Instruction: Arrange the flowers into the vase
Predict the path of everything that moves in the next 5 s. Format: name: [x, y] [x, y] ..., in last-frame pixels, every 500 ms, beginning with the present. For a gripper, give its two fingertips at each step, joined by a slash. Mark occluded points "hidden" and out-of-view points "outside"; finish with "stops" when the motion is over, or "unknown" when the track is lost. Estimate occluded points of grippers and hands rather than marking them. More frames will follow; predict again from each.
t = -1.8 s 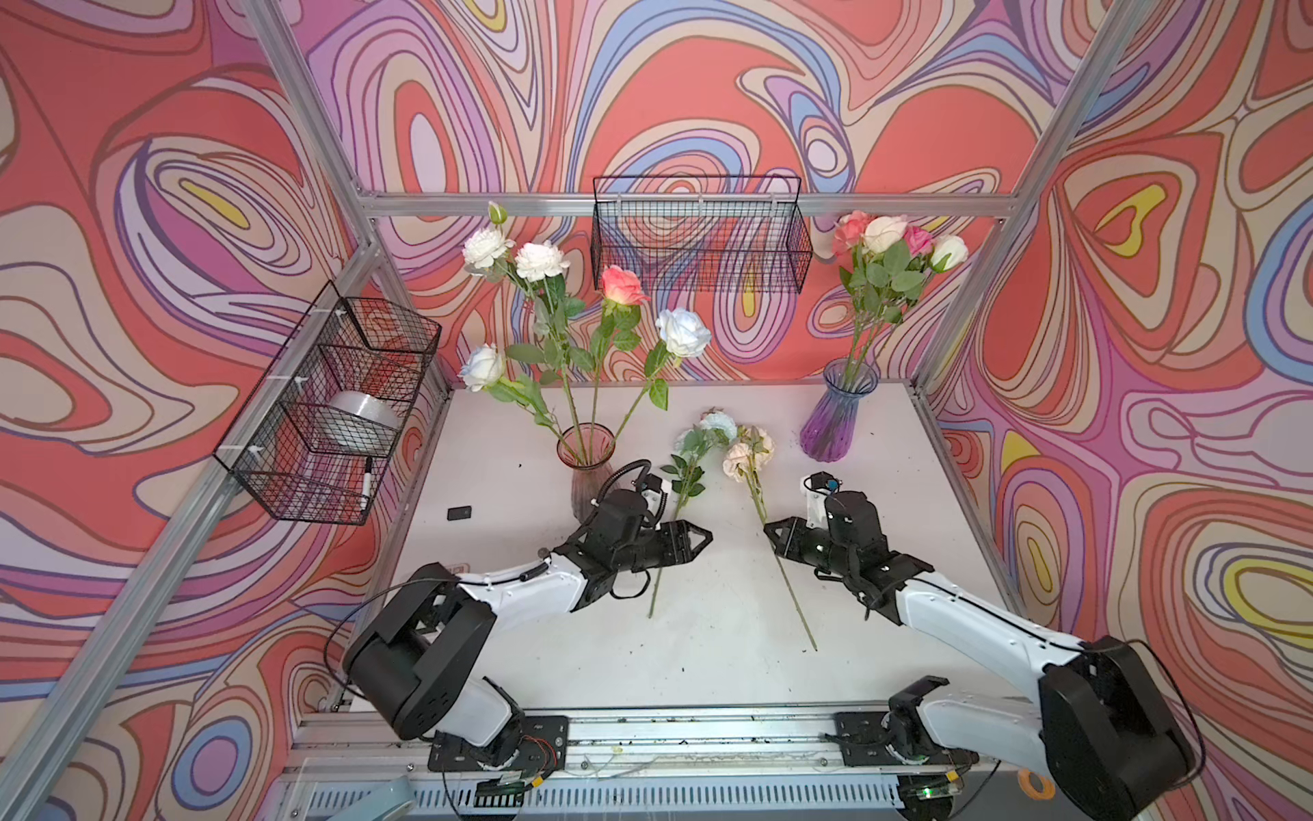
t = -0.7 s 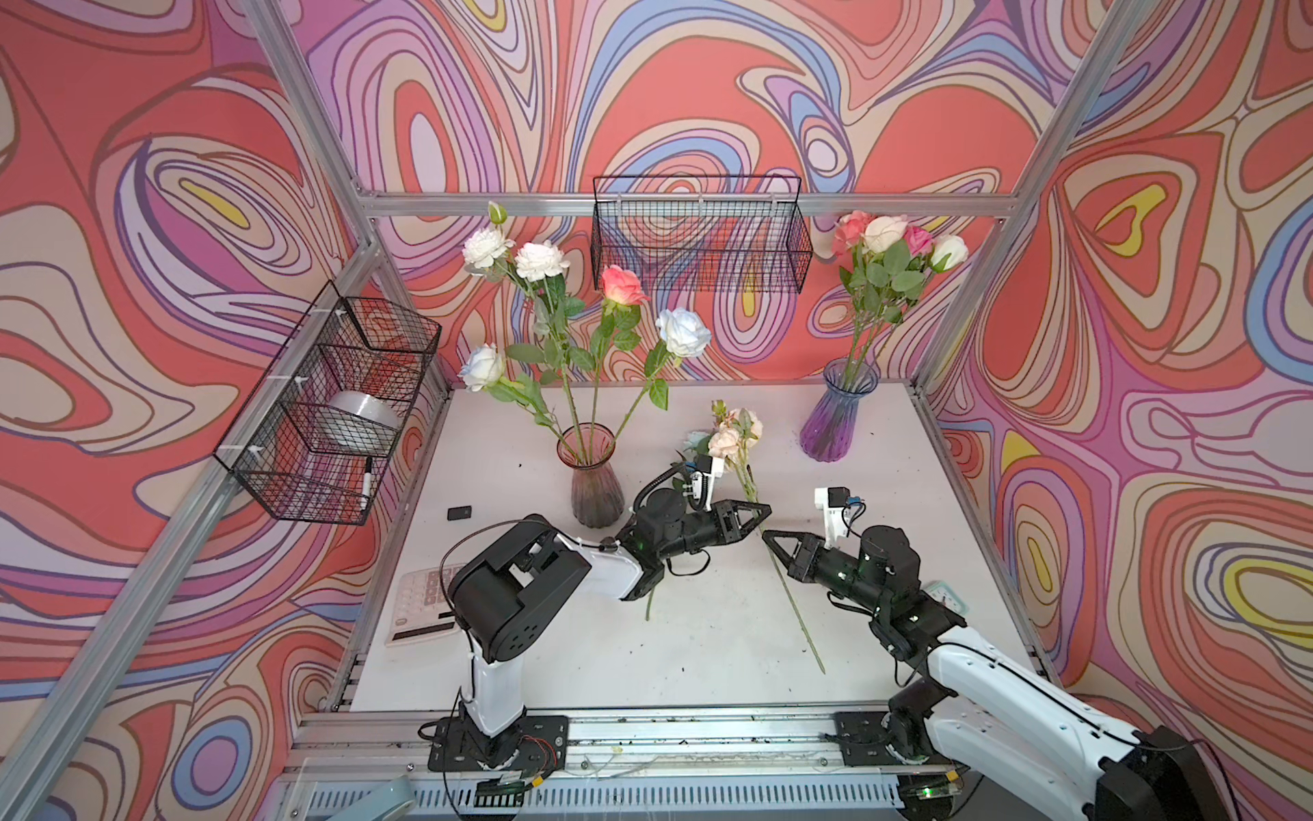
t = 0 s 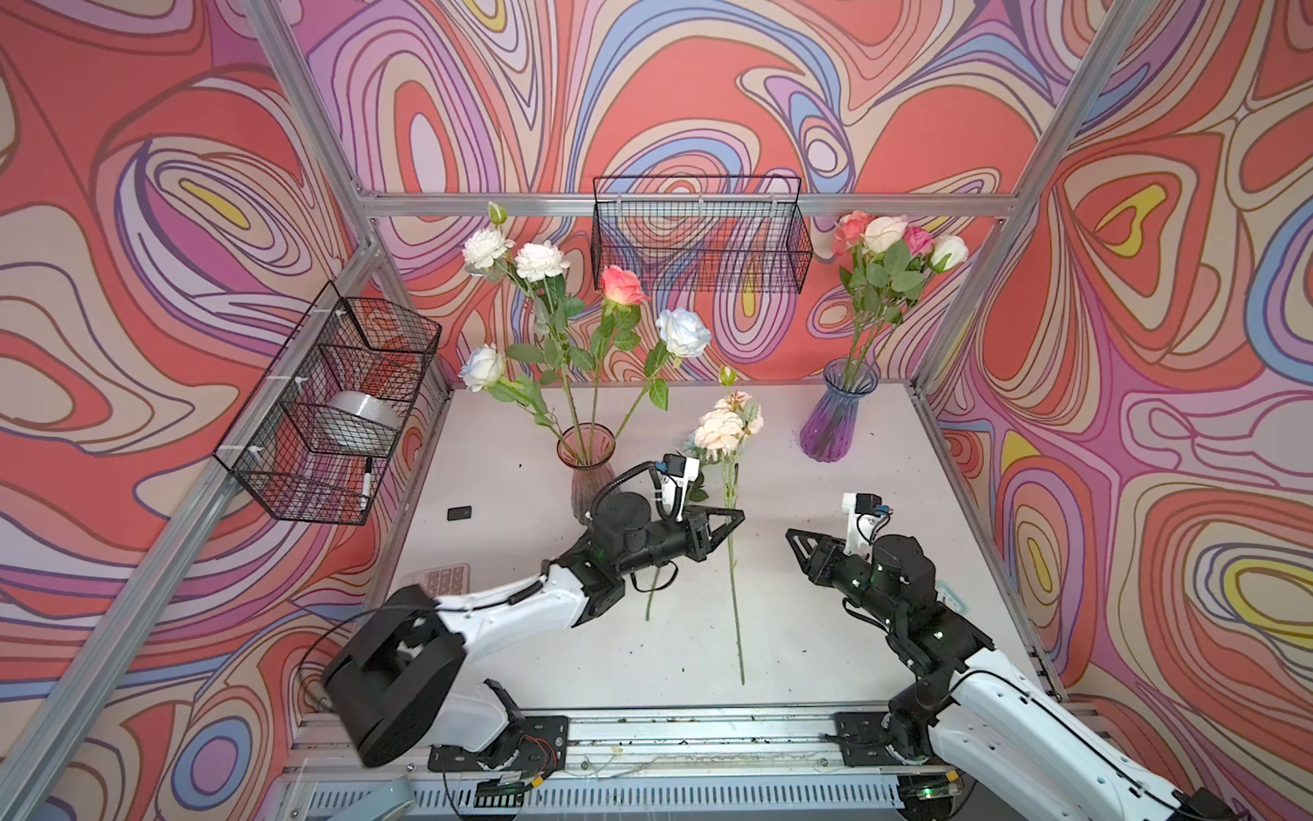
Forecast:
peach flower stem: [730, 497] [661, 499] [569, 371] [553, 259] [572, 311] [575, 347] [576, 364] [578, 386] stops
robot's left gripper: [742, 517]/[743, 517] [668, 556]/[669, 558] [599, 410]/[602, 412] [574, 301]/[576, 302] [588, 352]/[591, 352] [584, 376]/[586, 376] [591, 396]/[593, 396] [567, 401]/[599, 401] [513, 423]/[554, 426] [530, 547]/[558, 540] [546, 570]/[569, 558]
robot's right gripper: [789, 532]/[799, 535] [807, 528]/[818, 534] [800, 502]/[810, 508] [802, 496]/[811, 501] [808, 505]/[818, 510] [802, 508]/[812, 513] [802, 509]/[813, 514] [800, 510]/[810, 515] [784, 504]/[795, 509] [731, 497]/[741, 502] [682, 501]/[696, 508]

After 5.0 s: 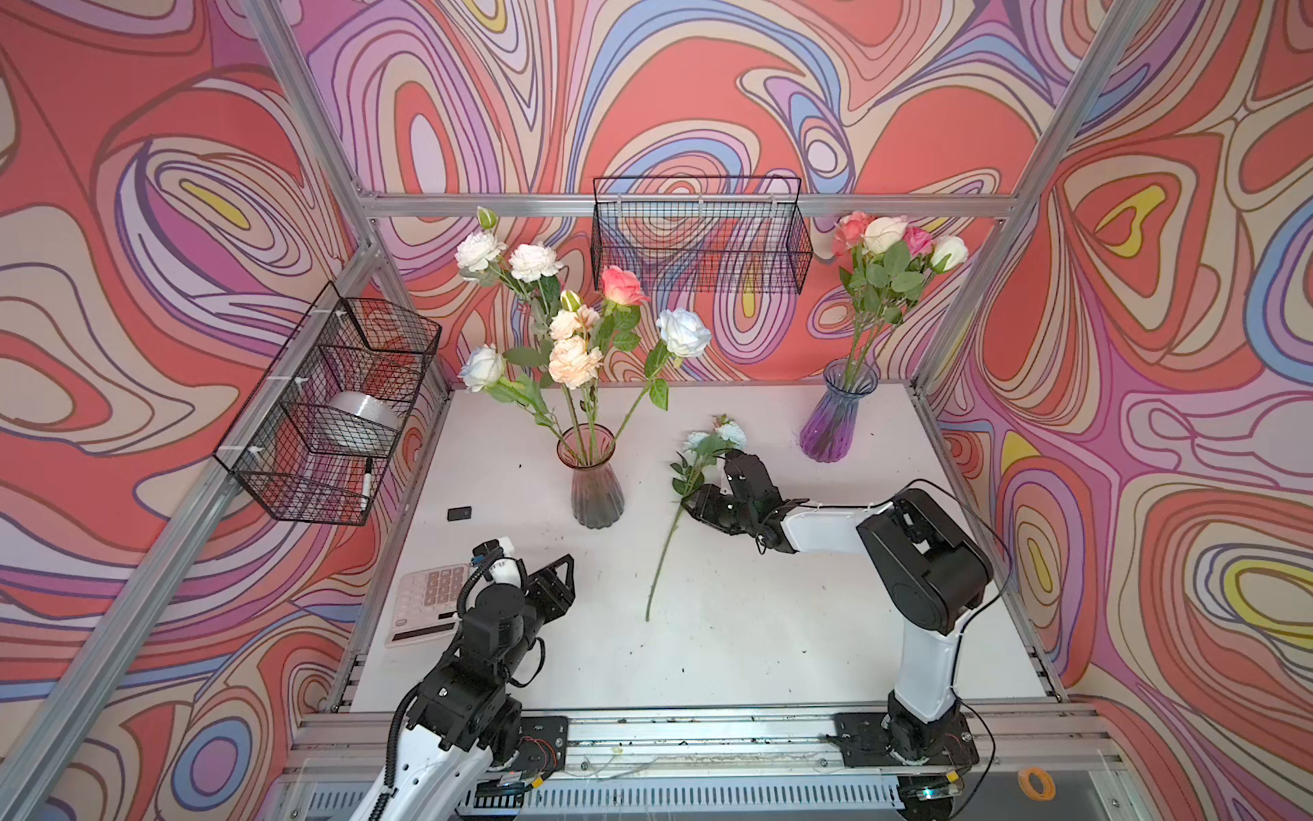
light blue flower stem: [687, 493] [686, 492] [684, 491] [683, 491] [683, 491] [688, 497] [702, 513] [688, 495] [648, 423] [584, 269] [540, 222]
robot's left gripper: [546, 570]/[569, 558] [549, 567]/[572, 555] [613, 554]/[639, 552] [661, 518]/[687, 521] [668, 512]/[690, 519] [681, 509]/[684, 510] [692, 514]/[694, 515] [661, 522]/[664, 524] [619, 486]/[622, 488] [588, 356]/[592, 357] [544, 295]/[548, 295]
robot's right gripper: [682, 501]/[696, 508] [677, 503]/[678, 503] [692, 504]/[692, 504] [729, 523]/[731, 524] [756, 537]/[757, 537] [775, 544]/[776, 544] [787, 536]/[788, 536] [796, 521]/[815, 526] [782, 516]/[804, 522] [738, 501]/[774, 508] [743, 496]/[776, 502]

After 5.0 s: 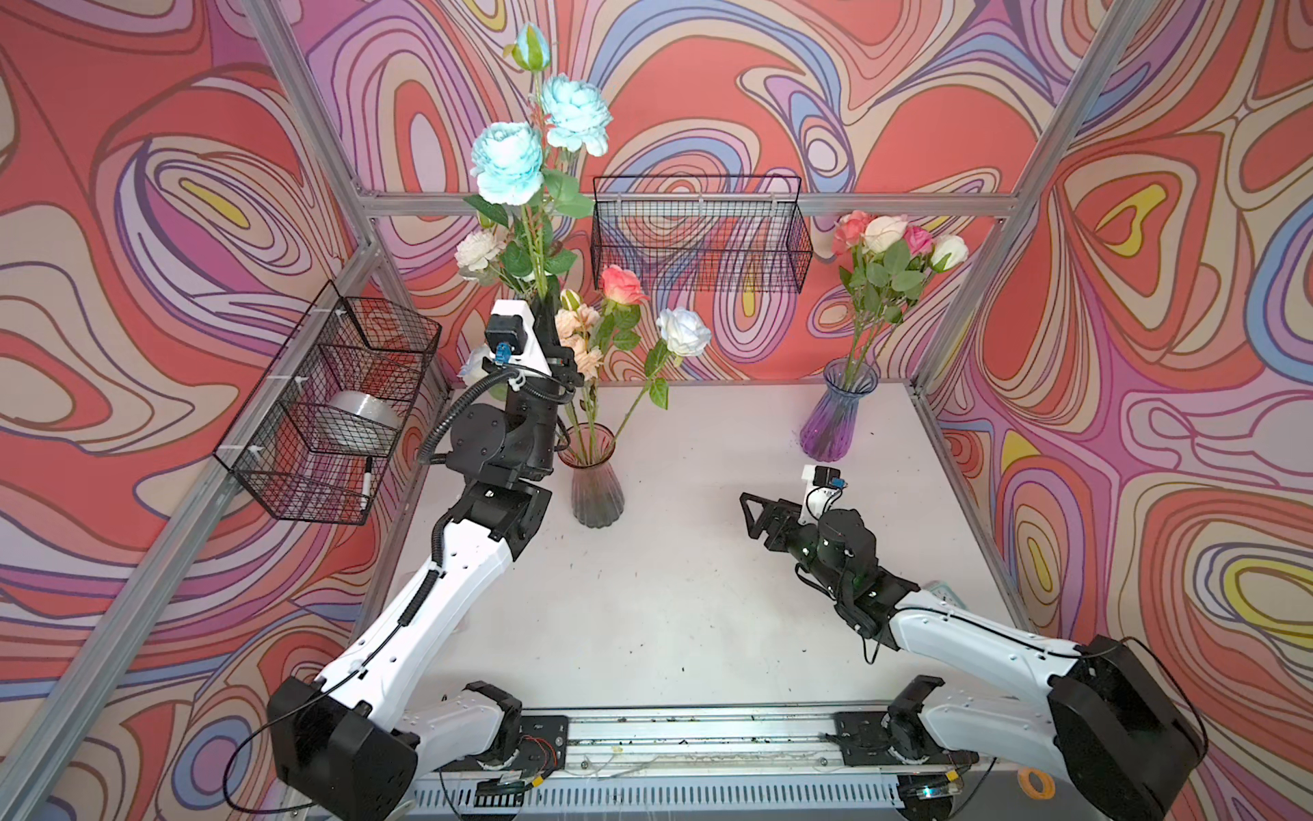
light blue flower stem: [540, 222] [547, 266] [567, 303] [578, 341] [586, 372] [585, 374] [585, 374] [581, 375] stops
robot's left gripper: [544, 295]/[548, 295] [552, 329]/[555, 329] [566, 352]/[570, 353] [573, 373]/[577, 373] [560, 374]/[589, 375] [531, 392]/[574, 393] [545, 391]/[583, 394] [561, 406]/[588, 410] [570, 439]/[586, 440] [584, 429]/[585, 429] [571, 425]/[583, 425]

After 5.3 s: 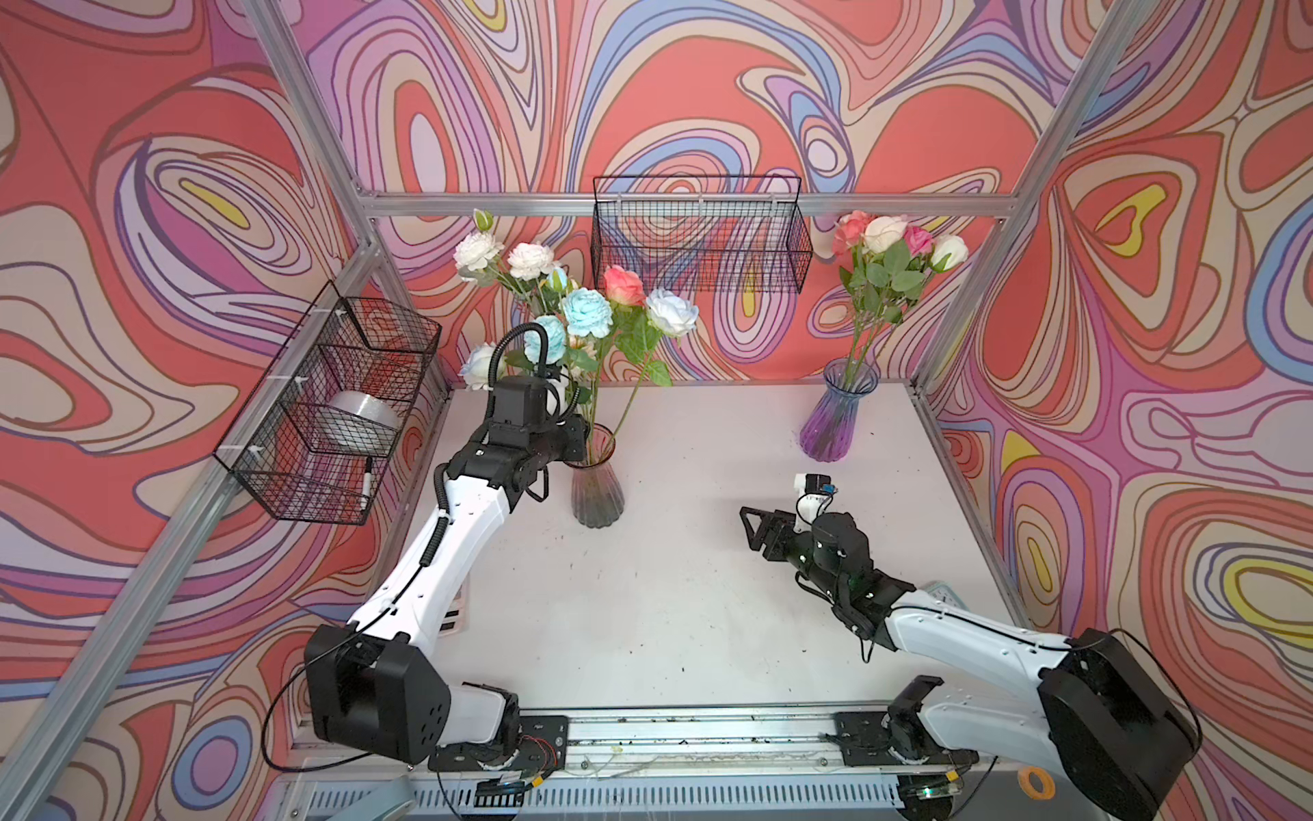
peach flower stem: [581, 390] [583, 386] [583, 386] [585, 387] [593, 387] [599, 386] [599, 386] [601, 385] [603, 384] [630, 382] [628, 382]
light blue flower stem: [570, 367] [572, 363] [574, 364] [578, 369] [584, 379] [586, 385] [585, 386] [585, 385] [587, 384] [638, 382] [640, 382]
smoky pink ribbed glass vase: [593, 476] [593, 476] [593, 476] [593, 476] [593, 476] [593, 476] [593, 476] [597, 475] [603, 474] [644, 468] [644, 468]
robot's left gripper: [571, 426]/[589, 426] [577, 420]/[584, 420] [580, 420]/[588, 420] [581, 428]/[584, 428] [591, 438]/[593, 438] [562, 440]/[595, 442] [548, 531]/[550, 530] [534, 524]/[535, 523] [580, 500]/[581, 500] [615, 500]/[615, 500] [517, 488]/[567, 469]
robot's right gripper: [742, 510]/[772, 514] [742, 510]/[772, 514] [743, 511]/[772, 514] [743, 510]/[772, 514] [741, 511]/[770, 514] [741, 511]/[770, 515] [738, 514]/[768, 517] [743, 510]/[773, 513] [751, 508]/[782, 511] [763, 508]/[797, 511] [776, 477]/[826, 482]

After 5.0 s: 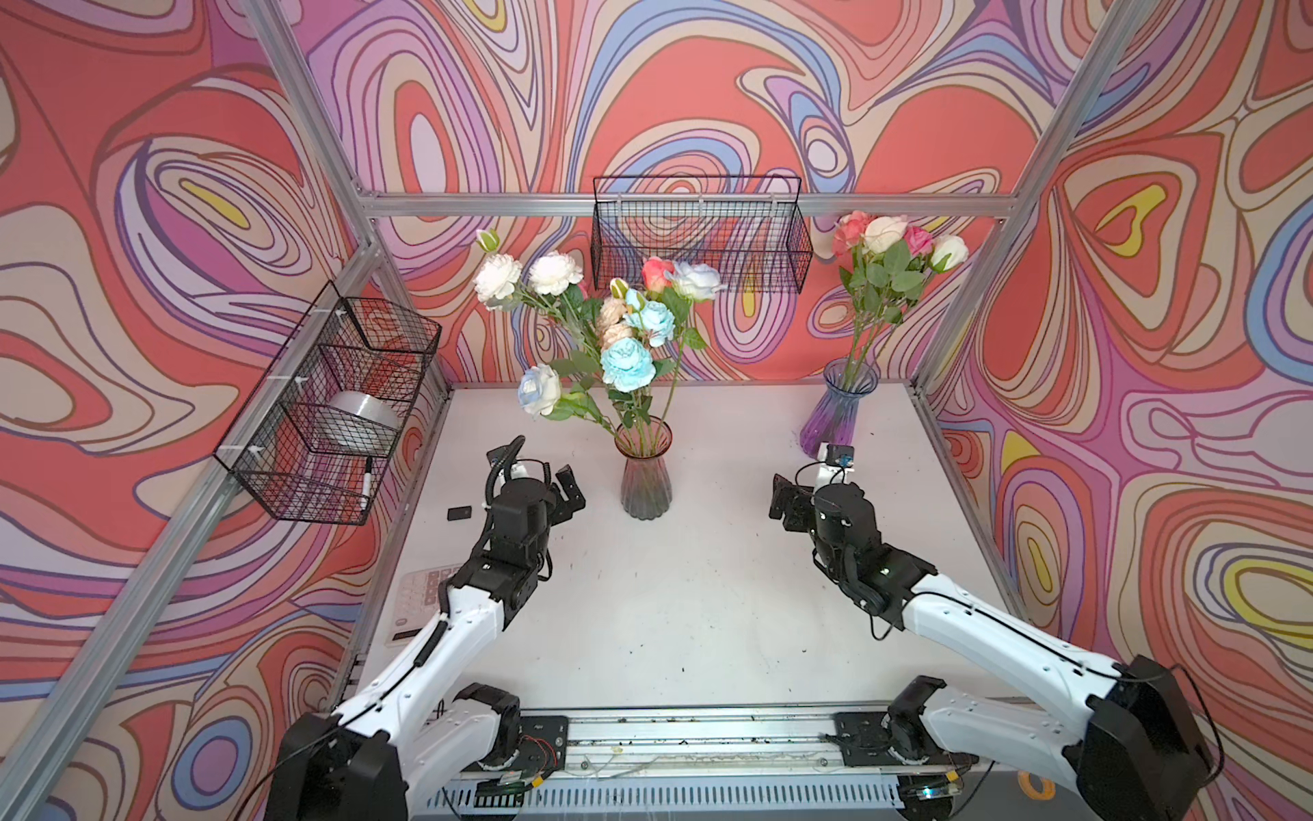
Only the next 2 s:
robot's left gripper: [517, 488]/[567, 469] [490, 518]/[542, 512] [496, 499]/[546, 494] stops
robot's right gripper: [776, 477]/[826, 482] [822, 476]/[871, 473] stops

